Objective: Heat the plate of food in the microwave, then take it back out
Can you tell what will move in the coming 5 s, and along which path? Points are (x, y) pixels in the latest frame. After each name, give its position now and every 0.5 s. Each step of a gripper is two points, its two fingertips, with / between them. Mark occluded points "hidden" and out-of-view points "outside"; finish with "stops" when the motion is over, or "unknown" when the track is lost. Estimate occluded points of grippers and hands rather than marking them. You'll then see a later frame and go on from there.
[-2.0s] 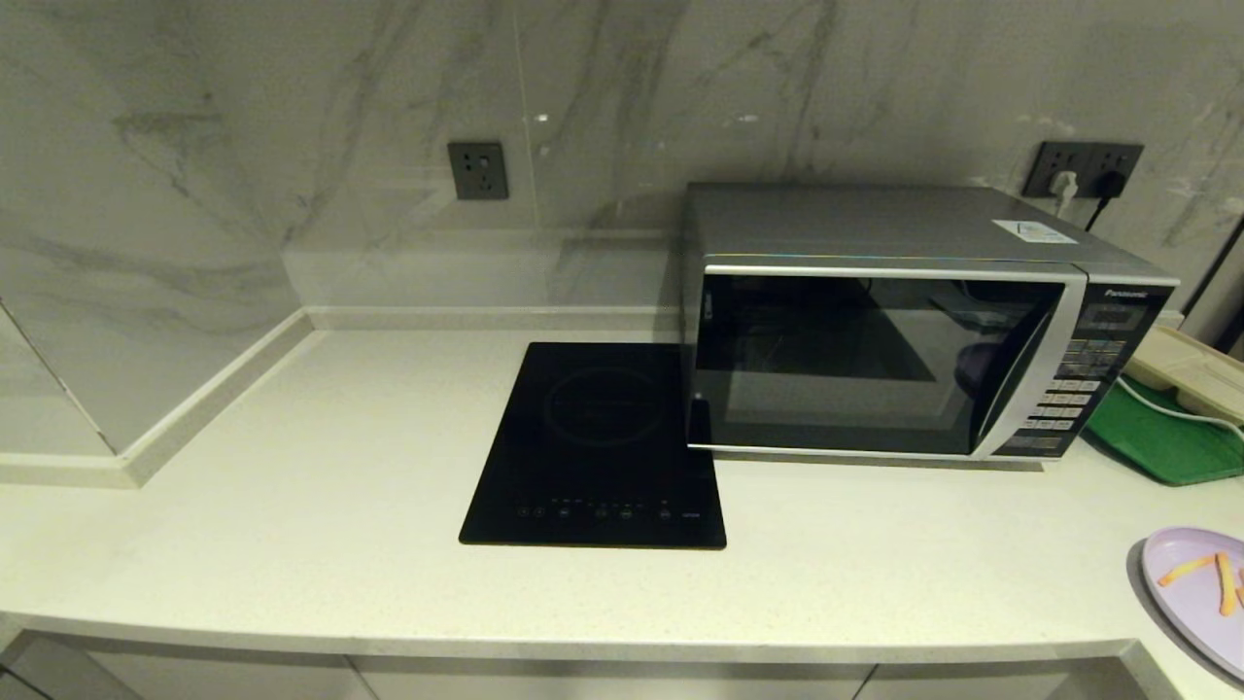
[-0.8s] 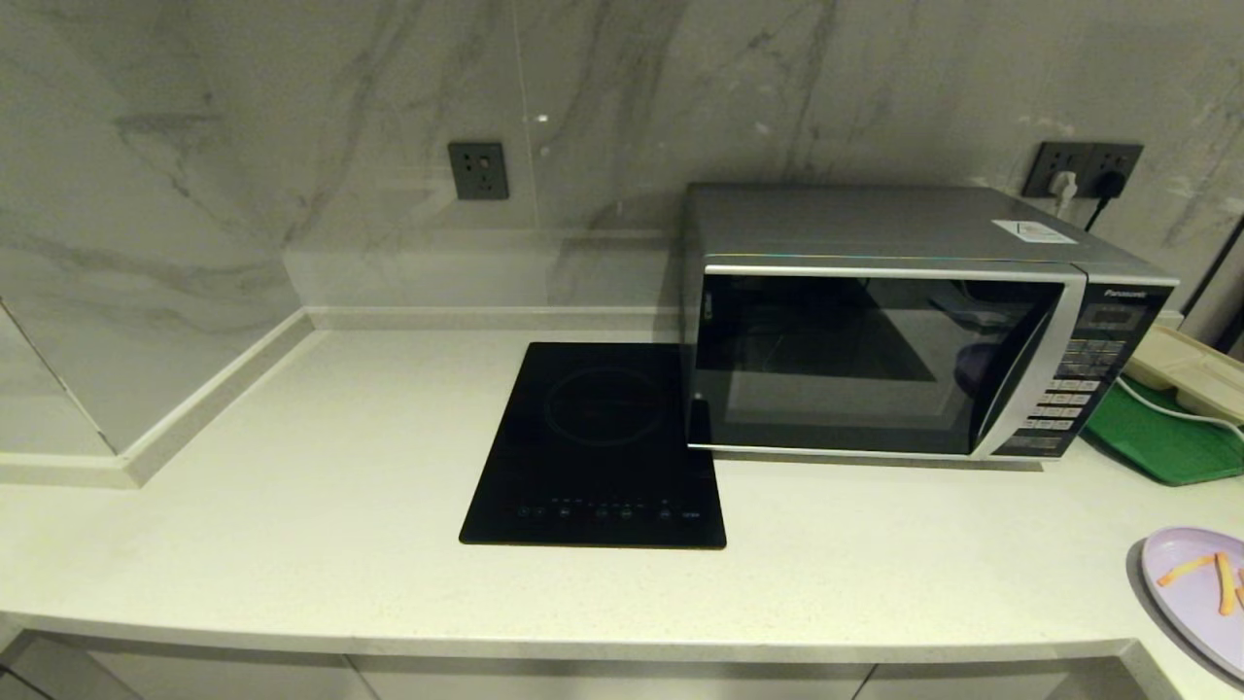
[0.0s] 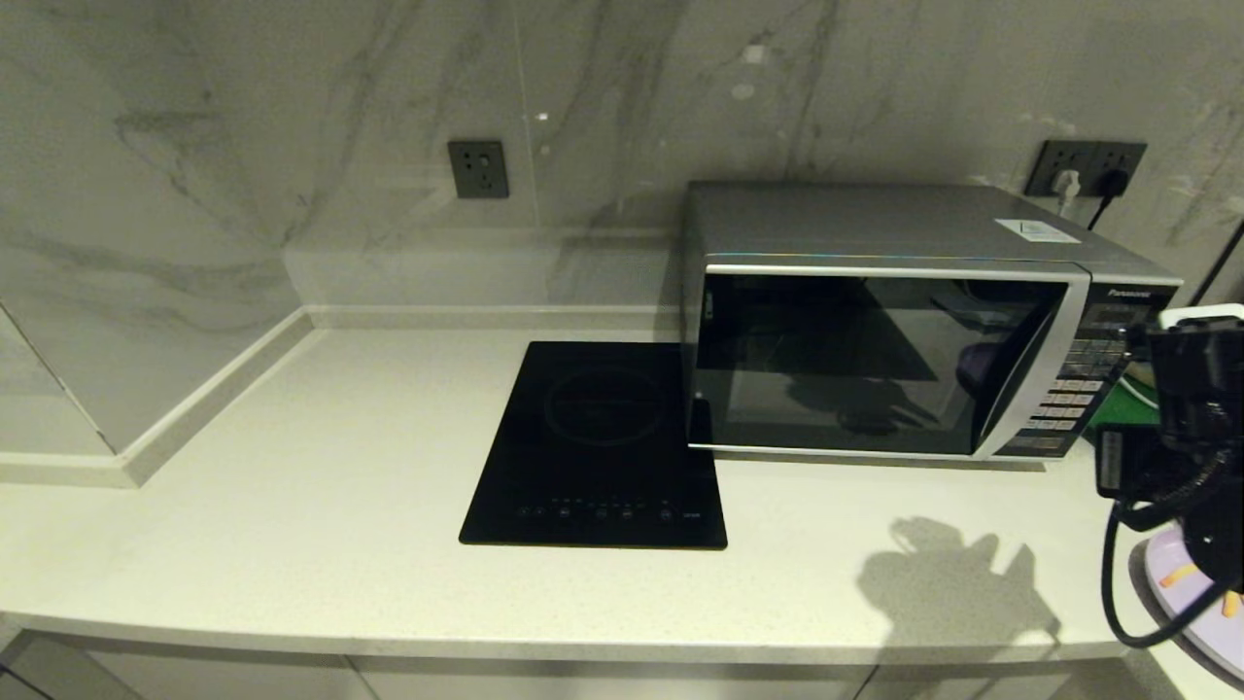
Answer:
microwave door: (875, 362) (875, 362) (875, 362) (875, 362) (875, 362) (879, 362) (886, 362) (899, 376) stops
robot's right gripper: (1145, 448)/(1193, 450) (1025, 418)/(1120, 420) (1016, 394)/(1119, 404) (1013, 390)/(1116, 402) (1022, 393)/(1127, 411) (1034, 392)/(1139, 415) (1050, 405)/(1163, 434) (1057, 425)/(1181, 457) (950, 428)/(1076, 443) (1071, 331)/(1228, 351) (1091, 269)/(1207, 286)

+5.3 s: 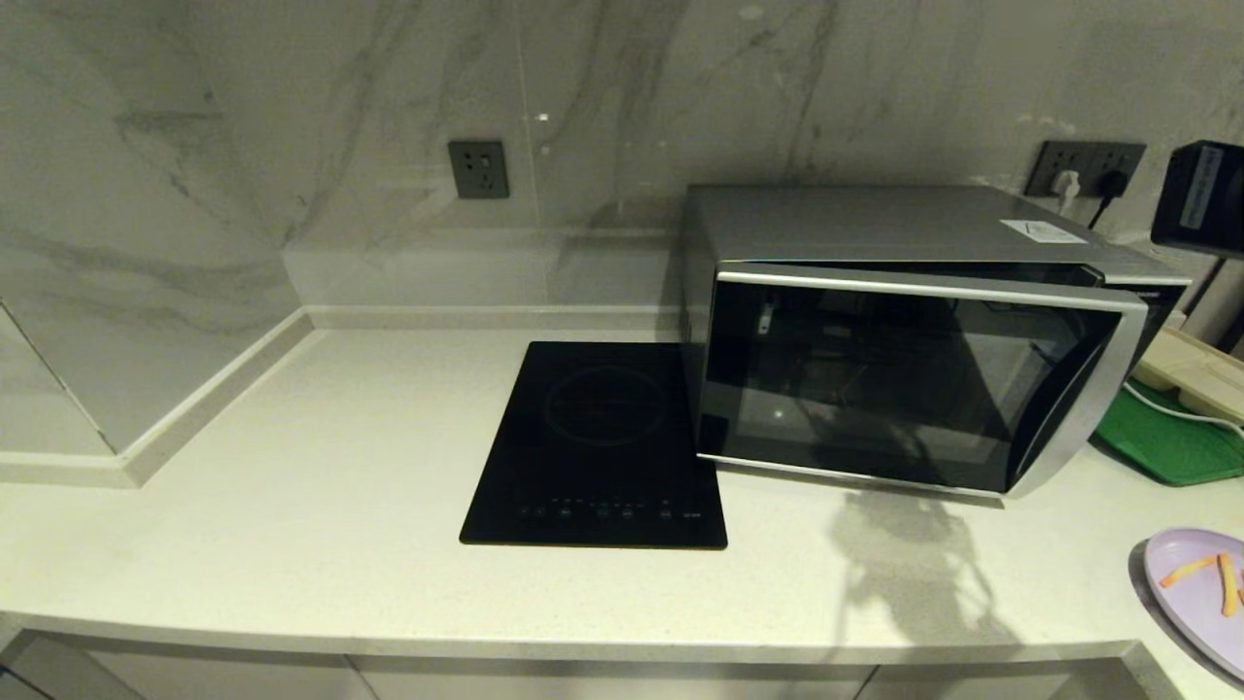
microwave door: (904, 381) (904, 381) (904, 381) (904, 381) (912, 391) (927, 422) (935, 462) (917, 489) (884, 505) (855, 509) (832, 509)
robot's right gripper: (1109, 246)/(1183, 258) (1088, 267)/(1091, 268) (1036, 268)/(1038, 269) (1031, 277)/(1033, 278) (1039, 296)/(1041, 298) (1078, 343)/(1081, 344) (1140, 389)/(1142, 390) (1190, 454)/(1193, 456) (1184, 533)/(1186, 533) (1131, 567)/(1133, 565) (1007, 546)/(1008, 544)

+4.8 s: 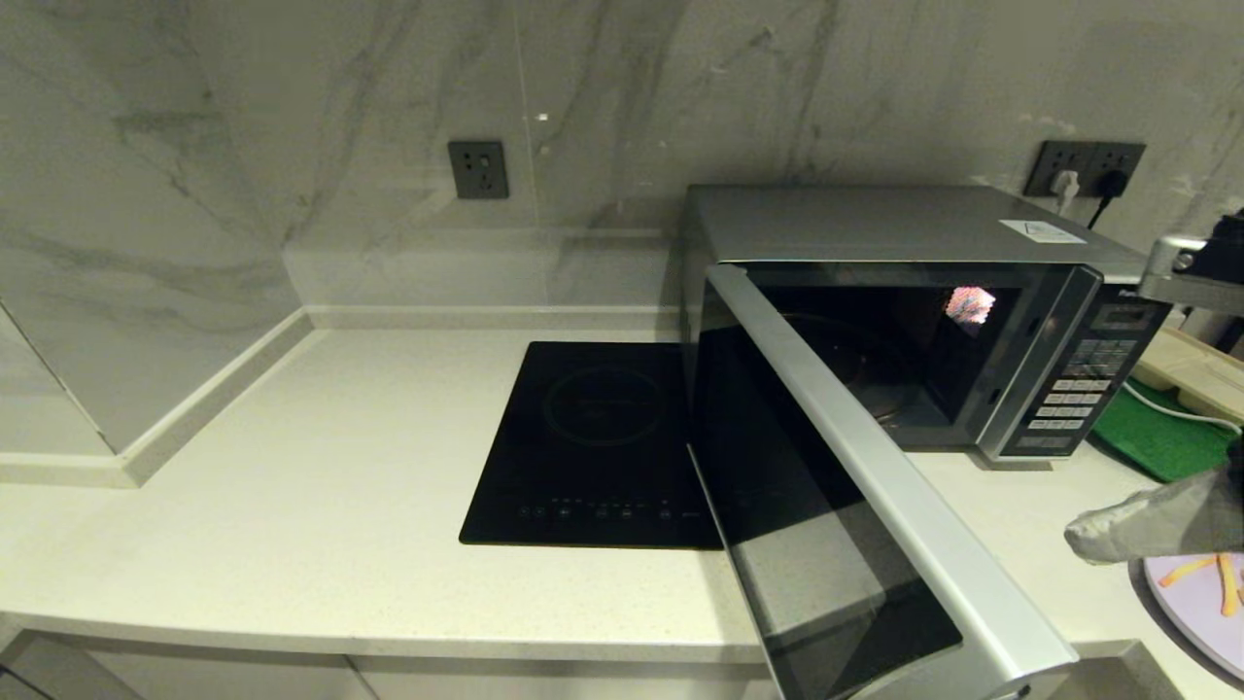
microwave door: (842, 509) (817, 509) (781, 508) (752, 506) (766, 506) stops
robot's right gripper: (1068, 553)/(1070, 552) (923, 540)/(924, 538) (888, 551)/(889, 549) (870, 552)/(872, 550) (843, 548)/(845, 546) (881, 509)/(883, 507) (1184, 448)/(1189, 449) outside outside outside outside

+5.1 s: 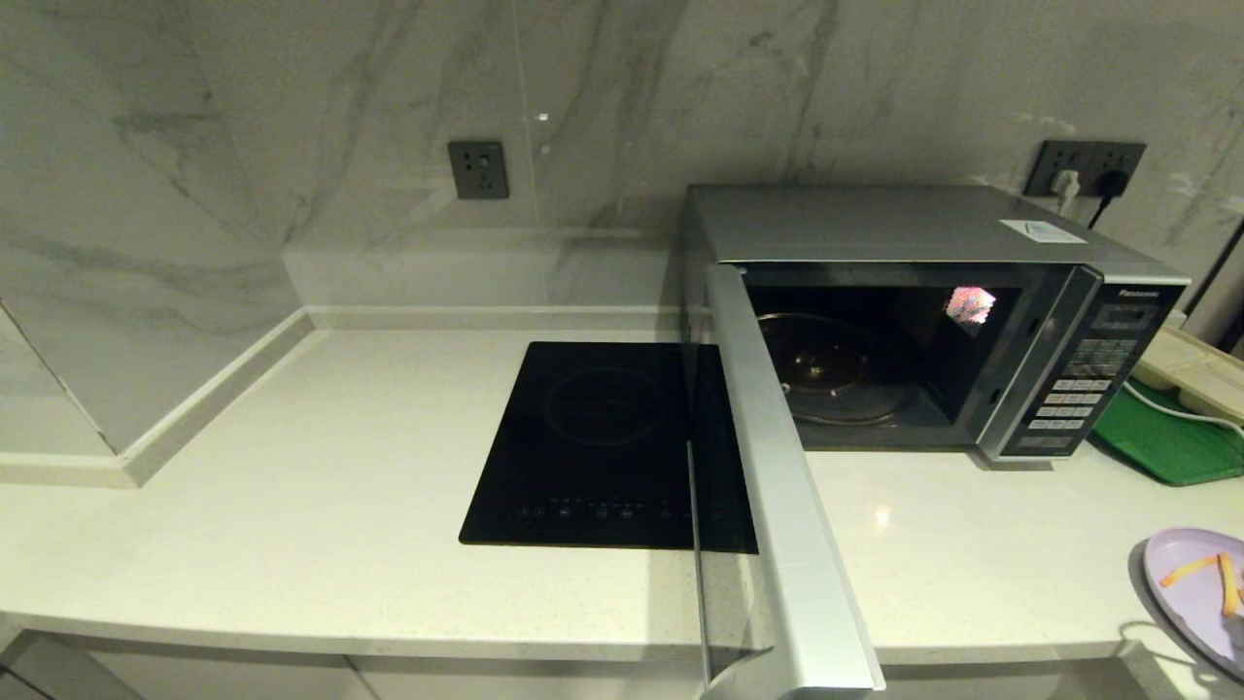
purple plate of fries: (1232, 603) (1232, 603) (1232, 603) (1232, 603) (1232, 603) (1232, 603) (1232, 603) (1237, 609) (1241, 624) (1237, 625) (1177, 590)

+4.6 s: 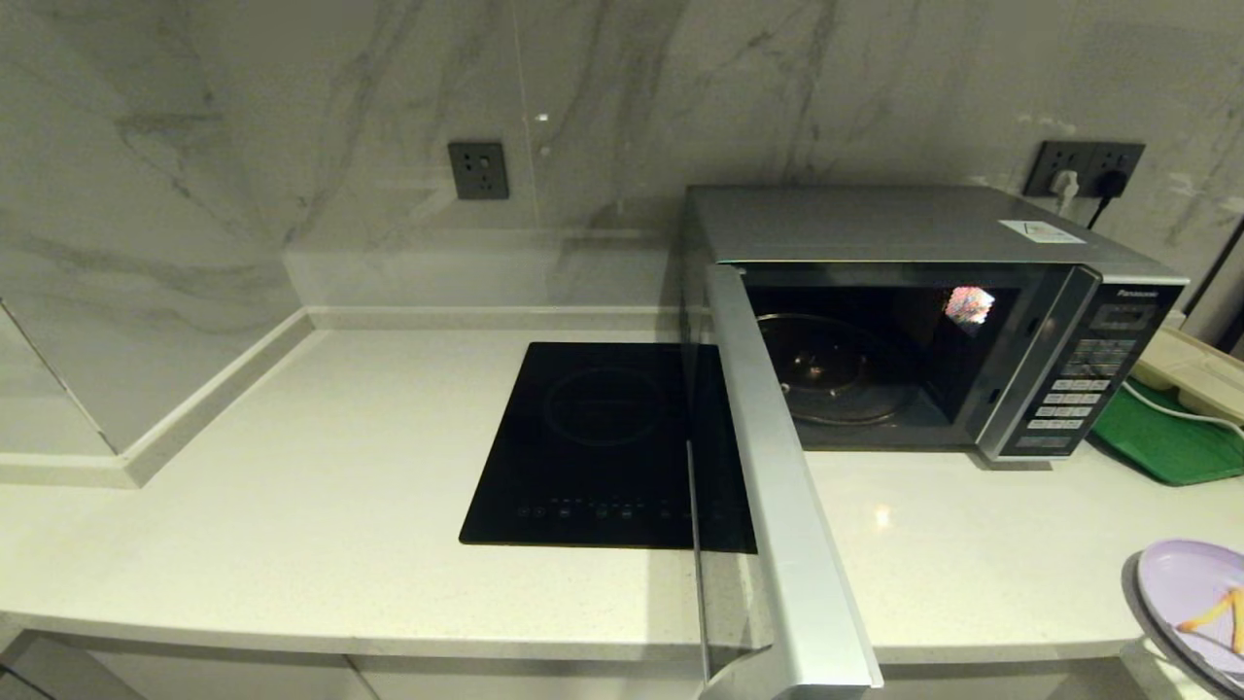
purple plate of fries: (1236, 624) (1163, 582) (1089, 540) (1002, 479) (920, 430) (868, 407) (832, 384) (816, 372) stops
robot's right gripper: outside outside (1232, 639)/(1235, 642) (1086, 530)/(1089, 532) (1011, 477)/(1013, 478) (952, 451)/(954, 452) (897, 429)/(898, 431) (878, 417)/(879, 419) (878, 416)/(879, 417) stops

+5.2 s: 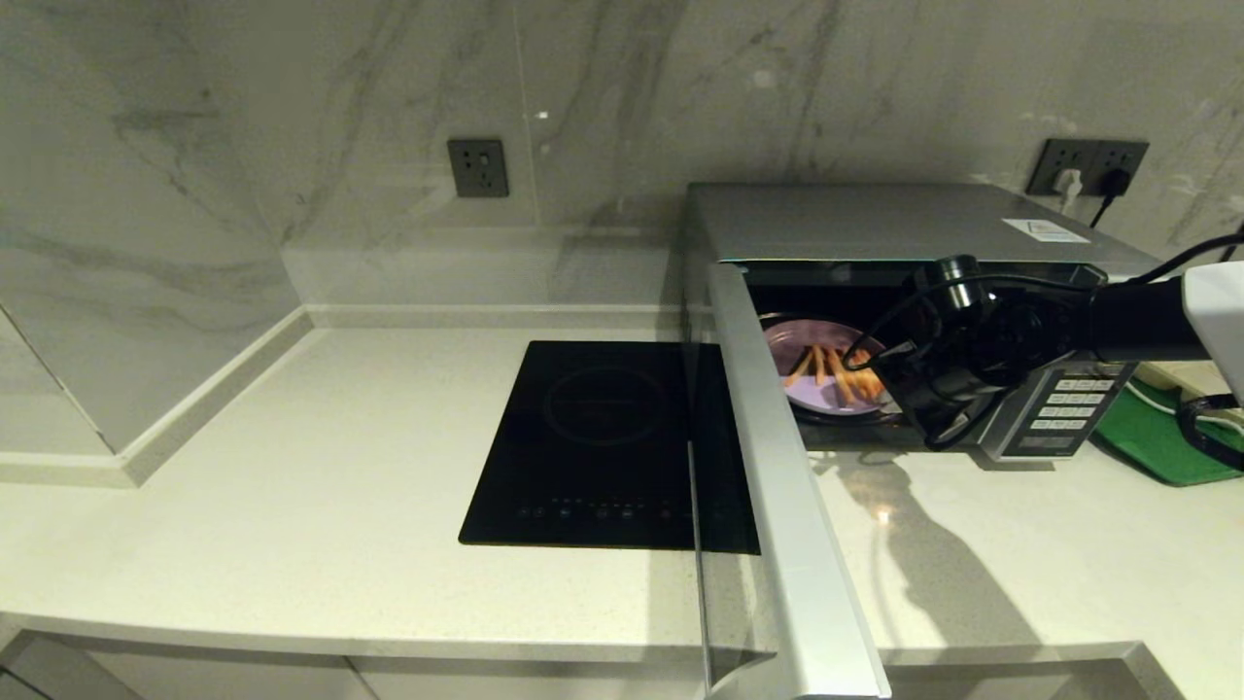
robot's right gripper: (886, 412)/(888, 413) (885, 413)/(886, 414) (888, 407)/(889, 408) (881, 398)/(896, 419) (875, 386)/(909, 432) (891, 406)/(942, 467) (1006, 448)/(1019, 461) (1121, 388)/(1125, 390) (1072, 358)/(1076, 357) (919, 354)/(924, 352) (763, 435)/(767, 432)

